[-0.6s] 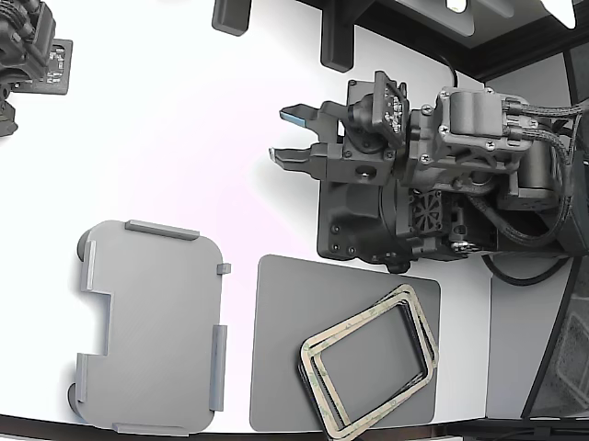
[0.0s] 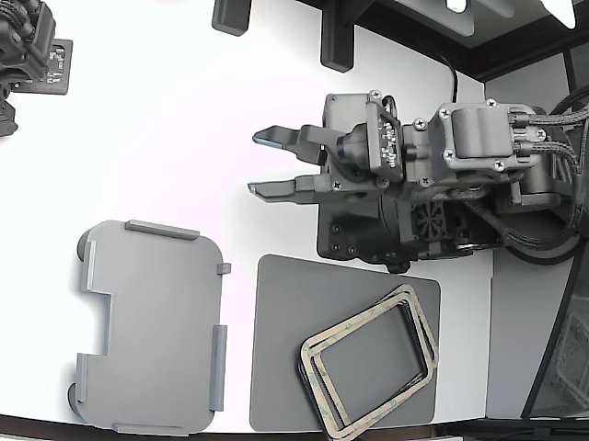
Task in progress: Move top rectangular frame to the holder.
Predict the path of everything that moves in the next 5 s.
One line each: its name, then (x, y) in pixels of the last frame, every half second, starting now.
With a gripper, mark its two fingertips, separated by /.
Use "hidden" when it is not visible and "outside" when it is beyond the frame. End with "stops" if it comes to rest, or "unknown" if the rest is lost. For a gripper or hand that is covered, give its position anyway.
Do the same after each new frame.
beige rectangular frame: (371, 360) (371, 360) (371, 360) (371, 360) (371, 360) (371, 360) (371, 360) (371, 361) (367, 376) (304, 399) (206, 370)
right gripper: (253, 139)/(248, 187) (285, 207)/(287, 250) (316, 276)/(326, 312) (332, 316)/(345, 349) (329, 318)/(339, 347) (324, 322)/(334, 345) (323, 326)/(331, 344) (326, 327)/(331, 339) (331, 333)/(334, 341) (301, 335)/(302, 341) (244, 316)/(242, 321)

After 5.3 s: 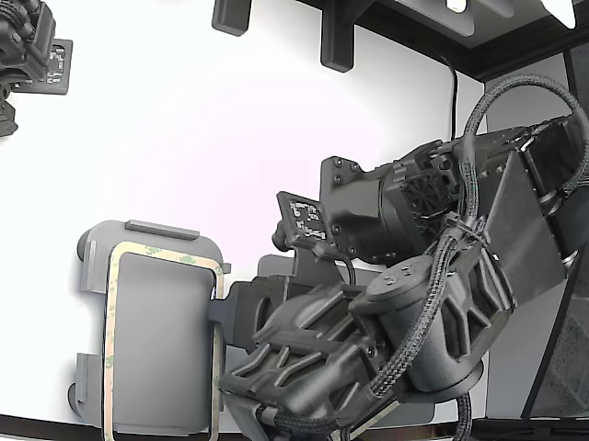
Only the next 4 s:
beige rectangular frame: (164, 349) (159, 340) (155, 332) (154, 328) (156, 329) (157, 329) (154, 329) stops
right gripper: (212, 307)/(209, 312) (208, 298)/(205, 304) (204, 289)/(200, 296) (203, 286)/(200, 293) (205, 287)/(201, 294) (207, 287)/(203, 294) (202, 284)/(199, 295) (230, 191)/(211, 210) (278, 94)/(259, 128)

